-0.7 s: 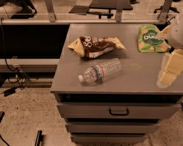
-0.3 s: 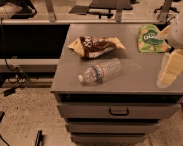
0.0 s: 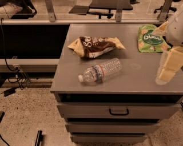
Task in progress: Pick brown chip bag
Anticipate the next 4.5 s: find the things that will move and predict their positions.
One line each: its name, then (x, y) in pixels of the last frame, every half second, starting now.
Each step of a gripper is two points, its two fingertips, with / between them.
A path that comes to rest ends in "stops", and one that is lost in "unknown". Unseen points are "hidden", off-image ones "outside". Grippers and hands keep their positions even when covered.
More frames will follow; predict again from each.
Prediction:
robot gripper: (161, 82)/(153, 33) (146, 66)/(137, 18) (133, 58)/(122, 13) (120, 54)/(109, 13) (108, 50)/(95, 14) (104, 54)/(95, 20) (101, 58)/(95, 27) (99, 55)/(95, 37) (100, 50)/(97, 39) (102, 43)/(100, 36)

